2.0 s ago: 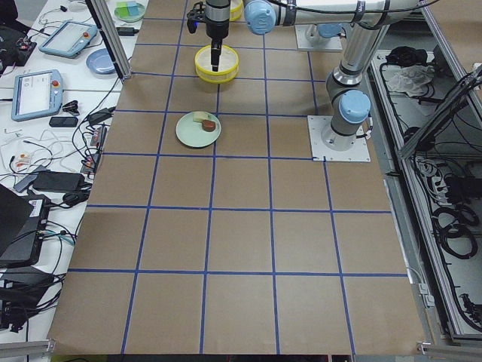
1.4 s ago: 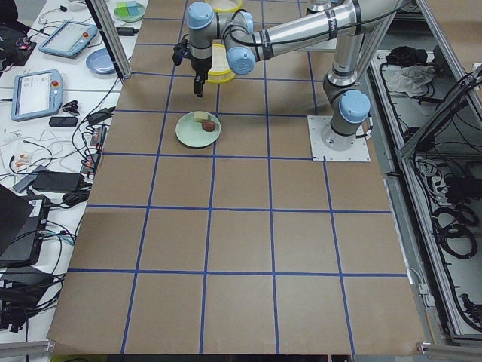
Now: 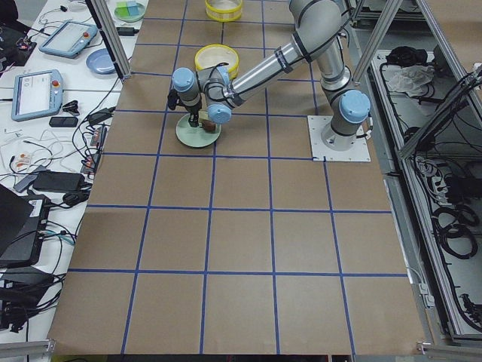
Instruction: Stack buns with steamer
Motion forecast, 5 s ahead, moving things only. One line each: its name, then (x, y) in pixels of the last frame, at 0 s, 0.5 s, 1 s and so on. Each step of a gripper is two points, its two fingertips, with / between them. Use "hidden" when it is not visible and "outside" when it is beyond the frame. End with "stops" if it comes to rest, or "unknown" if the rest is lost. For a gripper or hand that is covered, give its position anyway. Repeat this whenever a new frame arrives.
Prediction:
pale yellow bun: (200, 117) (199, 115) (198, 91) (197, 69) hidden hidden hidden hidden hidden hidden hidden
yellow steamer tier: (224, 8) (224, 8) (224, 7) (224, 5) (224, 2) (223, 1) (222, 0) (220, 5) (219, 14) (217, 23) (217, 35)
robot's left gripper: (198, 125)/(200, 109) (197, 118)/(197, 115) (188, 95)/(188, 93) (197, 66)/(197, 65) (212, 58)/(211, 57) (218, 68)/(216, 61) (218, 70)/(214, 54) (214, 68)/(210, 52) (201, 75)/(198, 58) (196, 102)/(198, 85) (200, 125)/(207, 109)
robot's right gripper: outside outside outside outside outside outside outside outside outside (222, 14)/(222, 13) (225, 30)/(225, 29)

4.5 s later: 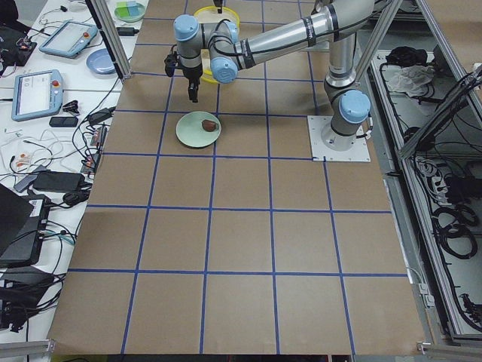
brown bun: (209, 125) (209, 125) (209, 125) (208, 125) (205, 119) (198, 102) (192, 85) (196, 69) (202, 55) (207, 47) (207, 45)
yellow steamer tier: (217, 22) (217, 34) (218, 47) (216, 50) (215, 51) (215, 52) stops
robot's left gripper: (196, 100)/(197, 84) (200, 123)/(206, 107) (203, 133)/(210, 117) (205, 132)/(210, 119) (201, 125)/(202, 123) (190, 111)/(190, 109) (189, 88)/(189, 86) (193, 71)/(193, 69) (201, 55)/(201, 53) (207, 47)/(207, 45) (209, 47)/(208, 46)
robot's right gripper: (221, 13)/(222, 12) (225, 29)/(225, 28) (223, 39)/(223, 38) (221, 41)/(221, 40) (221, 40)/(221, 39) (221, 40)/(221, 39) (221, 40)/(222, 39) (222, 41)/(222, 40) (222, 42)/(223, 40) (220, 42)/(222, 36) (218, 40)/(220, 32)

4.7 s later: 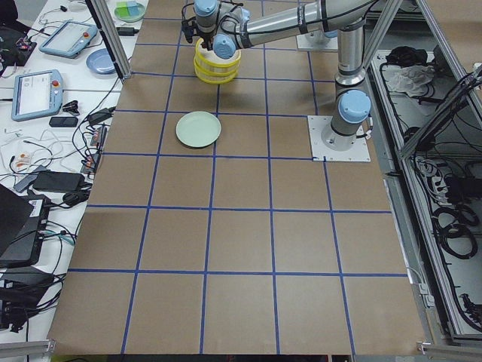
brown bun: (208, 45) (207, 45) (206, 44) (206, 44) (207, 44) (208, 44) (211, 48) (214, 54) stops
robot's left gripper: (208, 46)/(207, 45) (210, 49)/(210, 48) (208, 46)/(207, 44) (205, 44)/(204, 43) (204, 44)/(203, 42) (206, 45)/(206, 43) (215, 48)/(214, 45) (219, 56)/(213, 42) (214, 55)/(208, 38) (208, 63)/(208, 47) (213, 70)/(214, 54)
robot's right gripper: (219, 41)/(221, 34) (215, 40)/(218, 32) (212, 40)/(215, 31) (211, 41)/(214, 32) (208, 35)/(212, 25) (214, 11)/(218, 1) outside stops

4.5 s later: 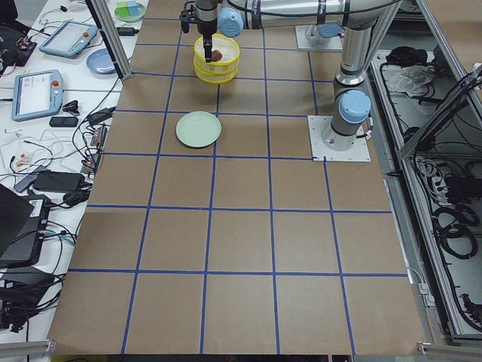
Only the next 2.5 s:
robot's left gripper: (209, 62)/(208, 47) (212, 69)/(213, 54) (218, 68)/(220, 52) stops

